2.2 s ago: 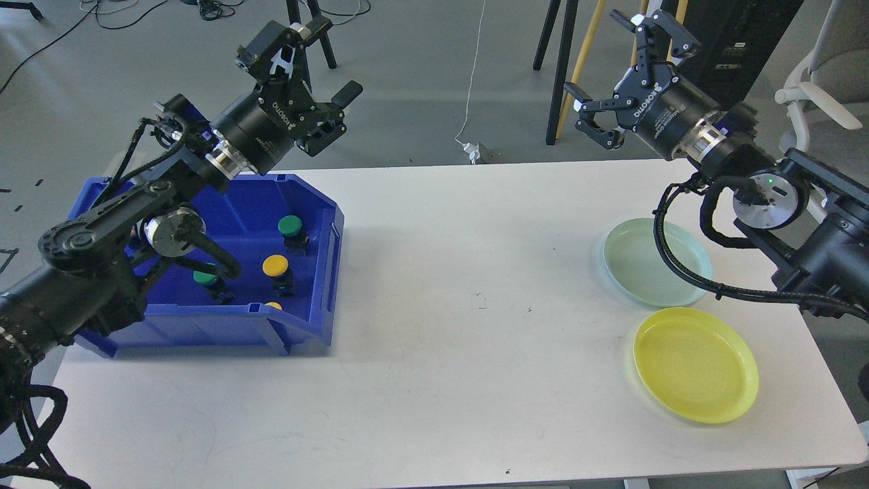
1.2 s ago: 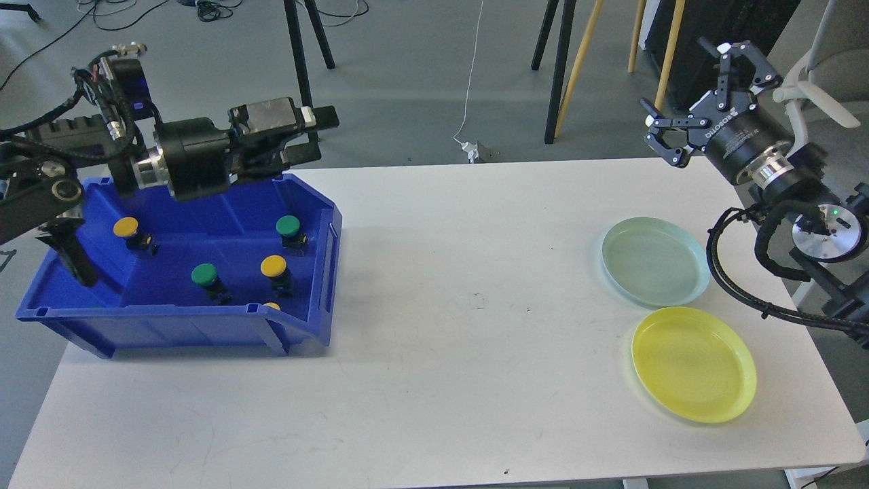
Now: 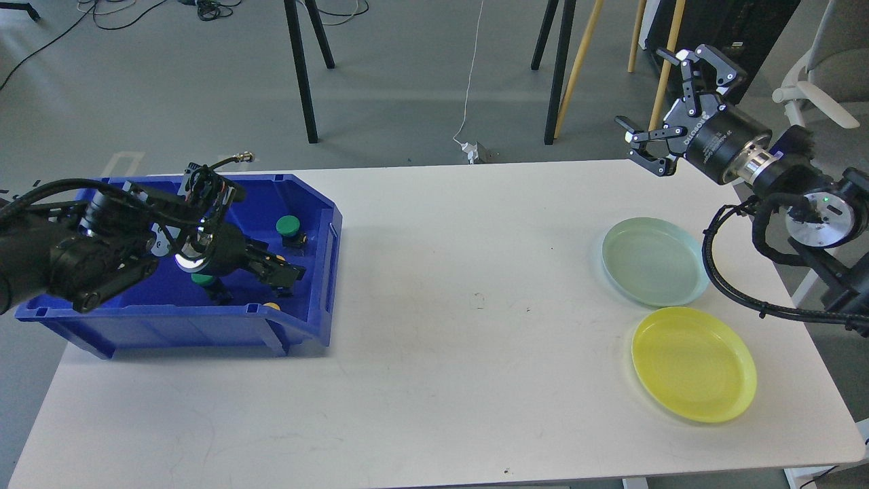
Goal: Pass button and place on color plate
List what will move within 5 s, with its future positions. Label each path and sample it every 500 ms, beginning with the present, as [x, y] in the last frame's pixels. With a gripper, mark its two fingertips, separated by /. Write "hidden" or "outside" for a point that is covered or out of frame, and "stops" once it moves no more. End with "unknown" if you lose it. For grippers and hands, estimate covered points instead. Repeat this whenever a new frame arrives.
yellow push button: [278, 276] [278, 276] [278, 276] [351, 199] [428, 116] [454, 129] [475, 149] [477, 151] [514, 148] [555, 146] [626, 210]
robot's left gripper: [292, 272]/[256, 251] [296, 279]/[264, 259] [276, 273]/[274, 271] [265, 216]/[264, 216] [418, 111]/[418, 112] [462, 142]/[461, 143] [468, 148]/[468, 150] [467, 148]/[467, 150] [470, 139]/[464, 160] [458, 123]/[452, 156] [404, 104]/[402, 139]
robot's right gripper: [659, 52]/[620, 114] [663, 55]/[624, 116] [659, 61]/[620, 122] [669, 49]/[628, 111] [653, 79]/[633, 141] [537, 107]/[513, 172] [524, 105]/[501, 167] [489, 132]/[485, 146] [485, 135]/[484, 139] [484, 141]/[483, 144] [668, 203]/[666, 205]

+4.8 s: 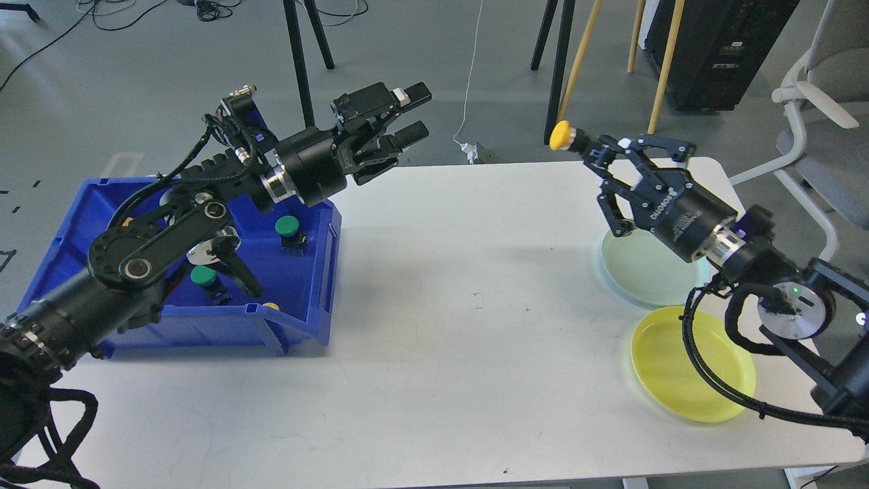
yellow push button: [581, 144] [699, 318] [698, 364] [724, 369] stops
green push button: [210, 284] [210, 284] [210, 284] [210, 284] [210, 284] [210, 284] [211, 284] [235, 254] [431, 159] [508, 167] [509, 167]
robot's left gripper: [427, 103]/[425, 138] [349, 123]/[342, 155] [231, 192]/[193, 184] [205, 255]/[166, 240] [222, 281]/[185, 265] [213, 290]/[187, 280] [215, 285]/[195, 277] [221, 250]/[221, 249] [435, 156]/[435, 156] [490, 168]/[490, 169] [490, 169]/[489, 170]
robot's right gripper: [582, 145]/[580, 148] [709, 325]/[707, 326] [740, 354]/[677, 368] [766, 115]/[692, 156] [758, 98]/[688, 143] [754, 109]/[685, 153] [753, 116]/[684, 159] [754, 118]/[685, 161] [701, 106]/[662, 170] [592, 130]/[568, 197] [526, 146]/[509, 201]

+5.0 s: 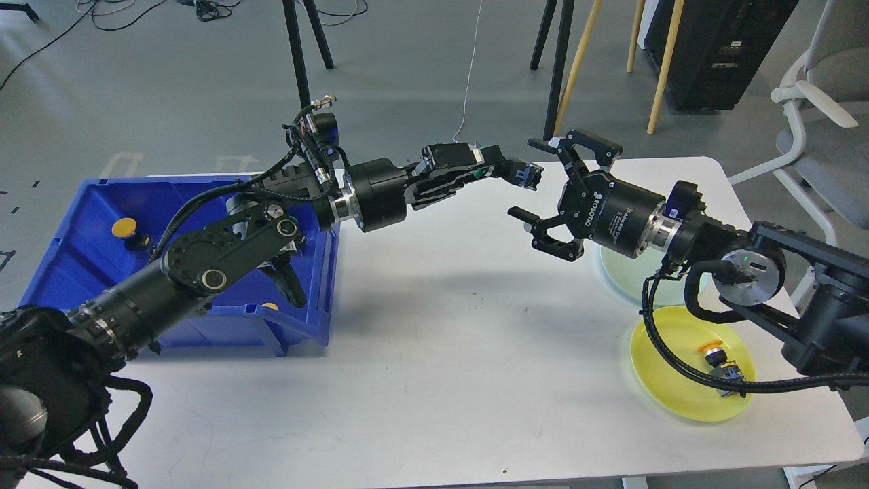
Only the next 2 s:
green push button: [509, 167] [508, 167] [495, 168] [605, 157] [688, 223]
robot's left gripper: [490, 169]/[489, 170] [490, 170]/[489, 171] [491, 145]/[475, 172] [489, 141]/[473, 170] [457, 106]/[452, 151]
robot's right gripper: [525, 146]/[509, 200] [511, 161]/[510, 165] [502, 161]/[502, 162] [607, 150]/[607, 151] [718, 215]/[715, 237]

